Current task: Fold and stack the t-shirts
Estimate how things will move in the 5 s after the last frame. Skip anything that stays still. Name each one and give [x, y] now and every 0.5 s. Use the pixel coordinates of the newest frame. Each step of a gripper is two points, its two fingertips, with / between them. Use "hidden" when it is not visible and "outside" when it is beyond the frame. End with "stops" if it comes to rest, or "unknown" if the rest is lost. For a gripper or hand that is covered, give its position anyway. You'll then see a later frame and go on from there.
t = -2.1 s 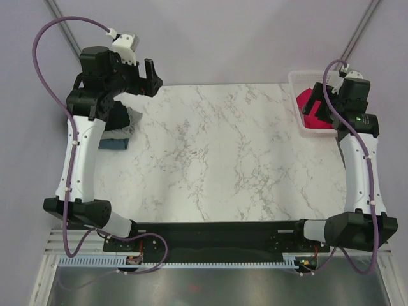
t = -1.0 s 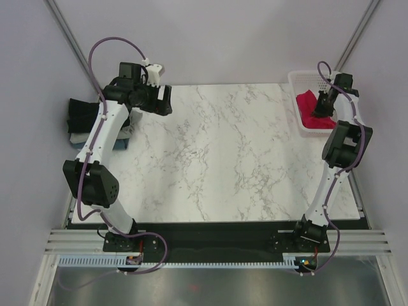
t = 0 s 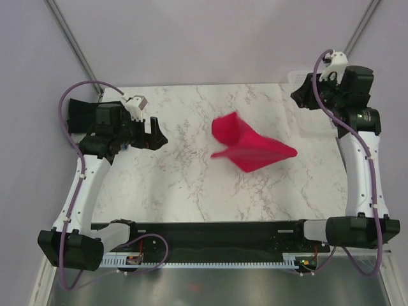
red t-shirt: [251, 144] [245, 169] [245, 169] [245, 169] [241, 166] [173, 108] [194, 140] stops
robot's left gripper: [148, 136]/[167, 140] [173, 150]/[186, 153] [186, 145]/[196, 143] [200, 147]/[207, 146] [192, 127]/[192, 127] [218, 79]/[218, 79] [232, 135]/[242, 145] [178, 132]/[194, 137] [160, 134]/[176, 134] [135, 117]/[152, 116] [131, 127]/[149, 124]
robot's right gripper: [292, 94]/[301, 93] [273, 139]/[280, 139] [278, 141]/[285, 141] [279, 139]/[286, 140] [281, 137]/[288, 138] [284, 129]/[292, 130] [287, 132]/[295, 133] [266, 115]/[273, 112] [220, 134]/[223, 127] [195, 160]/[197, 154] [190, 163]/[190, 158]

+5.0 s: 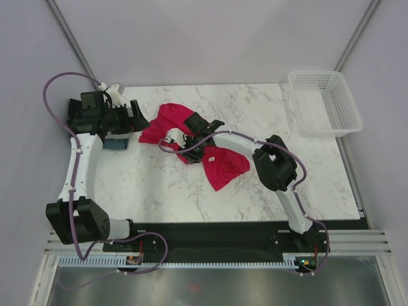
red t-shirt: [196, 142] [196, 142] [211, 140] [214, 142] [214, 142] [214, 142] [214, 142] [214, 142] [214, 141] [214, 140] [214, 137]
robot's left gripper: [131, 127]/[149, 124] [128, 127]/[146, 124] [133, 131]/[150, 127] [137, 131]/[153, 127] [138, 136]/[154, 132] [138, 139]/[155, 135] [138, 139]/[154, 135] [137, 139]/[154, 135] [137, 138]/[154, 134] [139, 134]/[155, 130] [154, 124]/[168, 125]
robot's right gripper: [190, 163]/[190, 158] [195, 152]/[195, 152] [263, 116]/[263, 116] [258, 134]/[264, 128] [211, 130]/[213, 125] [205, 125]/[206, 121] [205, 127]/[207, 123] [206, 129]/[207, 128] [207, 128]/[207, 128] [212, 93]/[212, 93] [241, 83]/[241, 83]

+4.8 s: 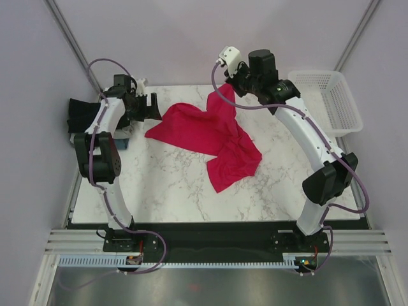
red t-shirt: [214, 137] [214, 137] [215, 138] [218, 142] [219, 144] [219, 144] [219, 144] [219, 144] [219, 143] [214, 132] [231, 128]
robot's left gripper: [145, 120]/[161, 119] [168, 135]/[178, 136] [173, 152]/[173, 152] [167, 148]/[177, 151] [159, 135]/[168, 136] [151, 134]/[159, 134] [155, 138]/[163, 138] [158, 143]/[164, 143] [160, 140]/[160, 140] [143, 88]/[143, 88] [135, 98]/[135, 98]
robot's right gripper: [230, 82]/[230, 82] [246, 83]/[246, 83] [254, 79]/[254, 79] [262, 79]/[262, 79] [262, 80]/[262, 80] [263, 81]/[263, 81] [264, 81]/[264, 81] [264, 81]/[264, 81] [268, 82]/[268, 82] [284, 73]/[284, 73] [318, 62]/[318, 62]

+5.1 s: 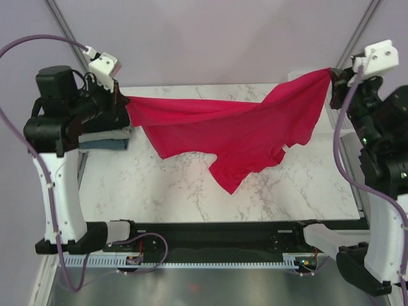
red t-shirt: [236, 127] [233, 143] [216, 165] [215, 166] [215, 166] [215, 166] [215, 166] [215, 166] [216, 165] [222, 152] [237, 120]
robot's left gripper: [129, 98]/[129, 98] [125, 88]/[125, 88] [154, 123]/[158, 124] [157, 136]/[165, 136] [159, 144]/[166, 143] [153, 140]/[160, 139] [154, 142]/[161, 141] [156, 143]/[161, 142] [160, 142]/[160, 142] [153, 117]/[153, 117] [140, 88]/[140, 88]
robot's right gripper: [332, 68]/[332, 68] [339, 49]/[339, 49] [270, 88]/[270, 88] [261, 90]/[261, 90] [262, 90]/[262, 90] [262, 91]/[262, 91] [262, 91]/[262, 91] [262, 92]/[262, 92] [263, 94]/[263, 94] [296, 69]/[296, 69] [362, 64]/[362, 64]

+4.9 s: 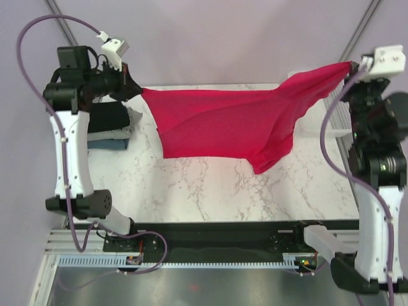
red t-shirt: [235, 119] [256, 131] [243, 146] [227, 162] [223, 153] [223, 153] [223, 153] [224, 155] [223, 160] [223, 164] [223, 167]
robot's left gripper: [142, 90]/[142, 90] [118, 77]/[118, 77] [133, 72]/[133, 72] [164, 121]/[164, 121] [159, 104]/[159, 104] [158, 105]/[158, 105] [155, 108]/[155, 108] [156, 113]/[156, 113] [153, 116]/[153, 116] [153, 125]/[153, 125] [150, 138]/[154, 138]
robot's right gripper: [353, 61]/[353, 61] outside [344, 25]/[344, 25] [275, 85]/[275, 85] [267, 82]/[267, 82] [268, 79]/[268, 79] [267, 83]/[267, 83] [274, 88]/[274, 88] [277, 105]/[277, 105] [280, 113]/[280, 113] [277, 134]/[277, 134]

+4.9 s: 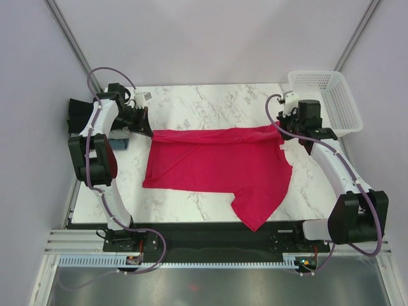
robot's left gripper: [153, 136]/[153, 136] [144, 135]/[157, 134] [168, 143]/[180, 142] [167, 146]/[178, 144] [167, 146]/[178, 143] [166, 144]/[178, 142] [165, 142]/[177, 141] [165, 143]/[177, 141] [165, 141]/[177, 140] [163, 140]/[176, 138] [161, 133]/[175, 132]
robot's right gripper: [278, 130]/[278, 130] [269, 136]/[277, 132] [258, 130]/[263, 129] [252, 135]/[257, 134] [252, 144]/[256, 144] [251, 154]/[255, 153] [257, 141]/[261, 141] [254, 140]/[259, 140] [253, 155]/[257, 154] [255, 165]/[260, 165] [261, 137]/[267, 138]

